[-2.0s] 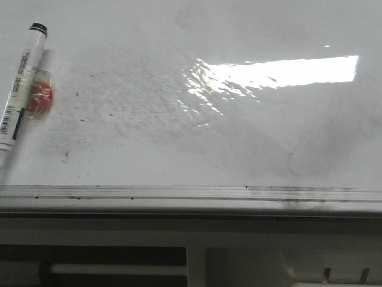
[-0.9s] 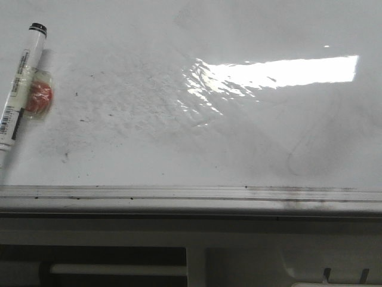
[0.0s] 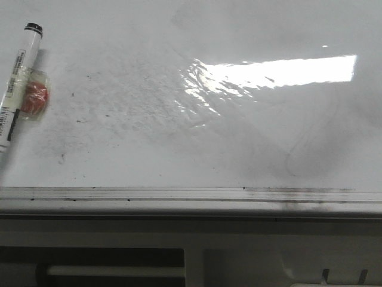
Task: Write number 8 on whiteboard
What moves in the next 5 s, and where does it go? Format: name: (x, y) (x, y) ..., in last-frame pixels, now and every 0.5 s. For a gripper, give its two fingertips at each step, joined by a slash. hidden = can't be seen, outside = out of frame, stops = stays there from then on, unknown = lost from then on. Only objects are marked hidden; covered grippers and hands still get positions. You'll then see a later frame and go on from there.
white marker with taped red magnet: (23, 94) (23, 94) (23, 94) (35, 74) (84, 0) (87, 0) (90, 0) hidden hidden hidden (304, 5)
left gripper: outside outside (24, 122)/(3, 124) (39, 130)/(16, 124) (93, 68)/(66, 53) (96, 74)/(68, 60) (97, 73)/(69, 60) outside outside outside outside
right gripper: outside outside outside outside outside (83, 6)/(115, 8) (69, 15)/(107, 18) outside outside outside (287, 14)/(295, 13)

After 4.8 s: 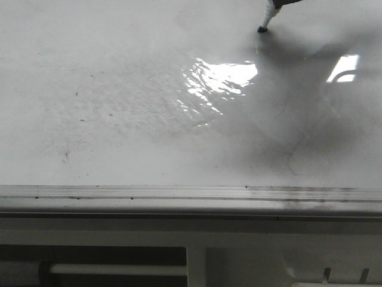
white marker with taped red magnet: (291, 0) (322, 13) (339, 21) (298, 14) (257, 6) (216, 1) (179, 9) (168, 8) (172, 10) (178, 10) (183, 9)
left gripper: outside outside outside outside outside (61, 75)/(75, 57) outside (170, 0)/(164, 0) (170, 0)/(164, 0) outside outside
right gripper: (276, 1)/(284, 0) (303, 33)/(313, 32) (325, 58)/(337, 57) outside outside outside (143, 114)/(170, 123) (145, 108)/(171, 119) (147, 108)/(174, 122) (149, 111)/(176, 118) (203, 98)/(246, 94)

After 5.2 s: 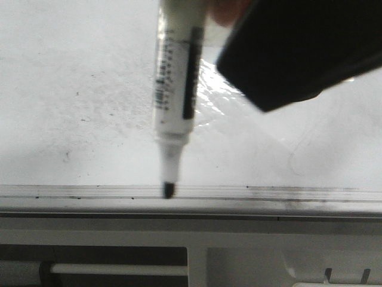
white marker with taped red magnet: (184, 9) (160, 14) (148, 33) (158, 41) (168, 42) stops
left gripper: outside (152, 0)/(146, 0) (148, 22)/(139, 23) (161, 29)/(150, 33) outside outside outside outside outside outside outside

